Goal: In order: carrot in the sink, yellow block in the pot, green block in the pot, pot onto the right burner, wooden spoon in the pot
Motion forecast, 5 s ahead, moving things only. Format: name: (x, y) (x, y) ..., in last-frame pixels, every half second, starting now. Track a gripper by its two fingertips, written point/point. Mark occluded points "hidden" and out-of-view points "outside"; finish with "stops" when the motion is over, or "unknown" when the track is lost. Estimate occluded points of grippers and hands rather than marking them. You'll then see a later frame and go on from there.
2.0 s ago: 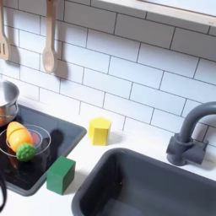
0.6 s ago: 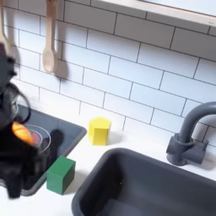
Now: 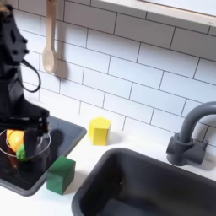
orange toy carrot: (20, 141) (20, 141) (20, 141) (20, 140) (18, 136) (20, 134) (33, 115) (72, 115) (101, 121) (109, 144) (114, 167)
gripper: outside/(29, 149) outside/(29, 135) outside/(19, 126) outside/(20, 131) (2, 142)/(31, 139) (7, 152)/(27, 149) (26, 129)/(48, 129) (70, 119)/(92, 127) (90, 130)/(111, 143) (100, 154)/(121, 168) (98, 175)/(119, 189)

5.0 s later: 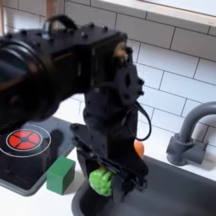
orange toy carrot: (114, 167) (108, 175) (111, 183) (118, 190) (130, 207) (135, 207) stops
gripper: (98, 175)/(119, 189) (87, 188)/(106, 201) (93, 197)/(112, 207) (102, 202)/(119, 209) (100, 205)/(125, 214) (83, 188)/(108, 199) (63, 153)/(92, 163) (63, 153)/(92, 163) (70, 144)/(97, 157) (78, 138)/(102, 150) (84, 130)/(106, 139)

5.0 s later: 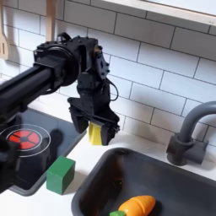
yellow block: (100, 131) (102, 132) (100, 129) (87, 117) (46, 96) hidden hidden hidden hidden hidden hidden
gripper: (84, 130)/(106, 139) (94, 129)/(113, 138) (98, 128)/(113, 134) (81, 107)/(98, 112) (40, 94)/(59, 98) outside/(20, 83) outside/(1, 79) outside outside/(10, 91) (22, 84)/(46, 88) (45, 102)/(70, 109)

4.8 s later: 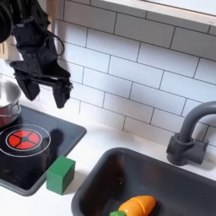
green block: (61, 175) (61, 175) (61, 175) (61, 175) (60, 177) (55, 165) (36, 123) (18, 99) (1, 88) hidden hidden
gripper: (38, 94)/(62, 99) (55, 113)/(80, 120) (51, 141)/(76, 149) (54, 163)/(78, 173) (55, 174)/(78, 184) (60, 163)/(72, 168) (37, 113)/(51, 117) (11, 95)/(25, 97) outside/(12, 87) outside outside

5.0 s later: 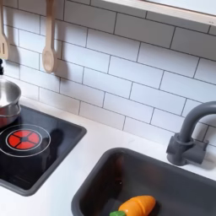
yellow block: hidden hidden hidden hidden hidden hidden (16, 105) (20, 111) (24, 118) stops
green block: hidden hidden hidden hidden hidden hidden (4, 111) (7, 118) (9, 125) stops
steel pot: (7, 103) (7, 103) (7, 103) (7, 103) (7, 104) (8, 106) (12, 108) (19, 116) (23, 122) stops
gripper: outside outside outside/(15, 87) outside/(22, 100) (4, 105)/(22, 108) (19, 113)/(21, 113) (37, 119)/(39, 120) (46, 131)/(48, 131) (45, 138)/(47, 139) (35, 121)/(50, 126) (19, 88)/(43, 98)

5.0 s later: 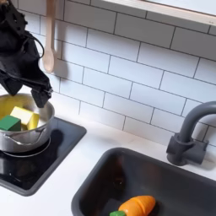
gripper: (19, 88)/(43, 98) (26, 67)/(48, 77) (33, 52)/(53, 62) (35, 31)/(57, 41) (35, 26)/(56, 35) (33, 30)/(52, 37) (37, 34)/(53, 41) (47, 37)/(52, 39) (48, 41)/(53, 43) (42, 43)/(48, 45) (44, 37)/(49, 39)

